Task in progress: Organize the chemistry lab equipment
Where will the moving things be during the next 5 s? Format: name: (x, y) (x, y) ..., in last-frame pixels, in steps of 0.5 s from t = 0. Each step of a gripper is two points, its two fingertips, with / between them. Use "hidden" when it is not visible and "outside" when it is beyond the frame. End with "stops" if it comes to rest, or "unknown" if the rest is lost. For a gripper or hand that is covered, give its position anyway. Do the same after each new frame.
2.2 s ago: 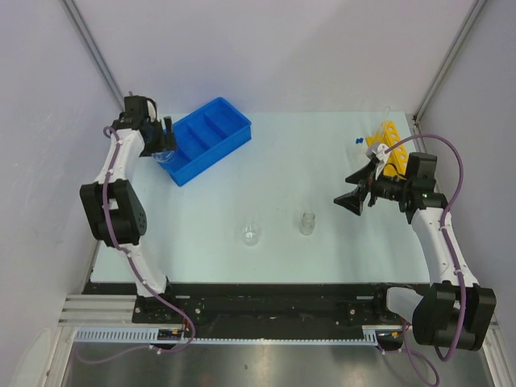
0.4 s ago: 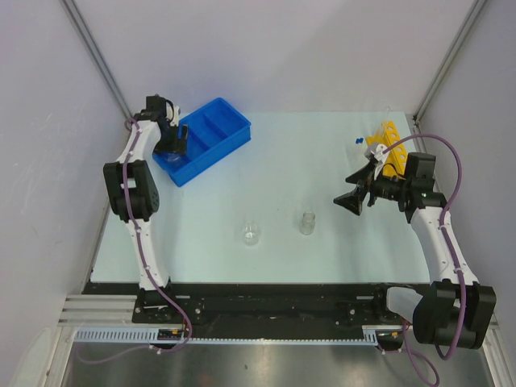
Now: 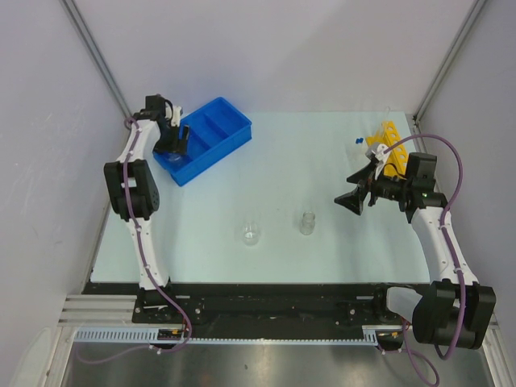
clear glass beaker: (251, 233) (251, 233) (251, 233) (251, 233) (251, 233) (251, 233) (251, 233) (251, 233) (250, 233) (248, 226) (232, 194)
robot's left gripper: (166, 154)/(186, 156) (166, 153)/(188, 157) (165, 145)/(188, 149) (140, 135)/(169, 134) (170, 173)/(193, 174) (186, 196)/(205, 195) (212, 213)/(230, 215) (224, 227)/(241, 229) (236, 224)/(246, 226) (242, 228)/(242, 228) (224, 187)/(224, 187)
robot's right gripper: (335, 199)/(347, 179) (335, 199)/(347, 179) (336, 199)/(347, 179) (338, 198)/(350, 179) (348, 201)/(359, 180) (343, 211)/(355, 189) (345, 221)/(357, 202) (344, 222)/(357, 199) (340, 226)/(353, 202) stops

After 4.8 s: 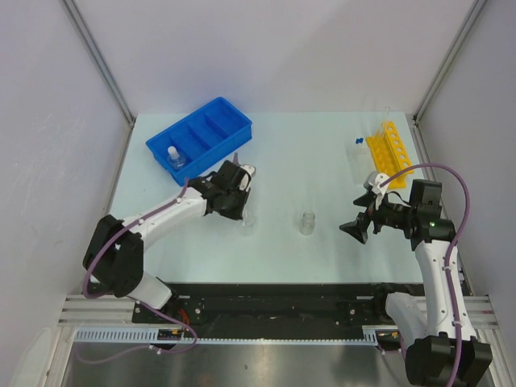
clear glass beaker: (247, 217) (215, 166) (202, 141) (197, 137) (193, 146) stops
robot's left gripper: (240, 216)/(240, 216) (205, 161)/(205, 161) (193, 138)/(193, 138) (190, 137)/(190, 137) (187, 148)/(188, 147) (183, 146)/(191, 144) (163, 128)/(182, 123) (161, 171)/(188, 169) (196, 196)/(217, 198) (207, 154)/(228, 160) (216, 130)/(229, 137)

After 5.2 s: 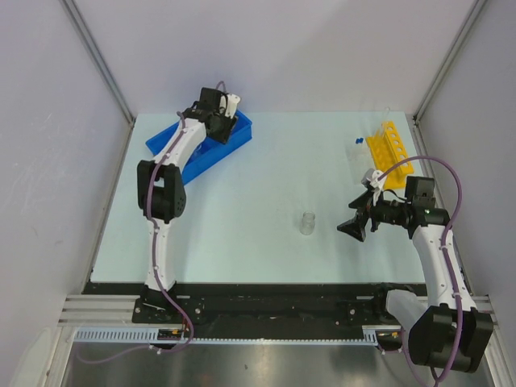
blue divided tray: (199, 140) (198, 144) (197, 158) (212, 184) (216, 186) (219, 187) stops
glass flask with white stopper: hidden hidden (176, 177) (186, 204) hidden hidden hidden hidden (192, 209) stops
clear glass beaker: (193, 148) (193, 152) (193, 166) (207, 194) (209, 195) stops
robot's left gripper: (217, 135)/(227, 141) (222, 147)/(224, 148) (223, 161)/(225, 163) (238, 194)/(239, 195) (242, 195)/(251, 204) (236, 185)/(258, 198) (270, 211)/(291, 222) (297, 219)/(318, 235) (302, 219)/(317, 229) stops
robot's right gripper: (337, 226)/(348, 205) (338, 226)/(349, 206) (337, 227)/(348, 206) (337, 227)/(347, 206) (337, 227)/(348, 205) (337, 227)/(348, 205) (337, 226)/(349, 205) (341, 213)/(359, 198) (344, 208)/(364, 196) stops

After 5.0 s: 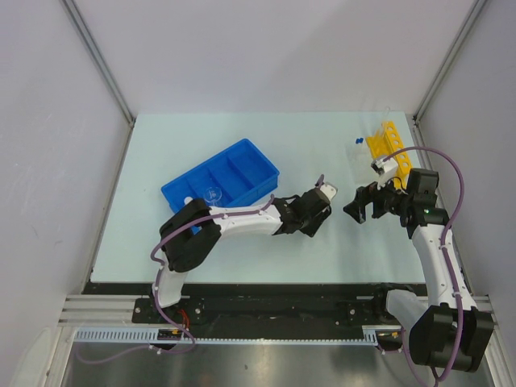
small glass jar: hidden hidden (248, 173) (233, 172) (235, 181) (235, 181) (235, 181) (235, 181) (235, 181) (235, 181) hidden
robot's left gripper: (305, 219)/(315, 227) (286, 204)/(297, 212) (234, 166)/(247, 170) (227, 167)/(239, 170) (230, 179)/(241, 181) (230, 178)/(242, 181) (228, 178)/(242, 181) (211, 156)/(235, 160) (170, 177)/(198, 178) (158, 187)/(188, 187) (154, 187)/(184, 186)
robot's right gripper: (344, 208)/(364, 196) (344, 208)/(364, 196) (344, 208)/(364, 195) (344, 208)/(364, 195) (344, 208)/(364, 195) (344, 208)/(364, 195) (345, 208)/(365, 195) (344, 211)/(362, 196) (323, 235)/(325, 207) (270, 212)/(261, 192) (244, 199)/(237, 184)

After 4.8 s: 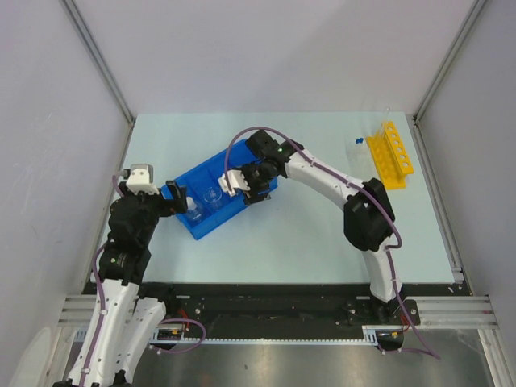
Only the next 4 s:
blue divided tray: (220, 188) (220, 187) (223, 184) (260, 172) (288, 165) (296, 163) (302, 161) stops
glass flask with white stopper: (192, 209) (192, 208) (193, 201) (225, 179) (252, 165) (260, 163) (266, 162) stops
clear glass beaker: (213, 198) (213, 197) (214, 192) (247, 176) (274, 167) (282, 165) (287, 165) stops
small glass jar: hidden hidden (238, 177) hidden hidden hidden hidden (315, 163) (315, 163)
robot's left gripper: (154, 187)/(184, 186) (154, 187)/(184, 186) (153, 187)/(183, 186) (154, 187)/(184, 186) (154, 187)/(184, 186) (155, 187)/(185, 186) (155, 187)/(185, 186) (164, 186)/(192, 187) (179, 172)/(203, 181)
robot's right gripper: (251, 202)/(242, 184) (244, 201)/(239, 191) (245, 197)/(244, 194) (274, 191)/(273, 188) (297, 185)/(298, 183) (309, 182)/(309, 180) (311, 182)/(311, 174) (316, 174)/(323, 154) (387, 135)/(423, 130)

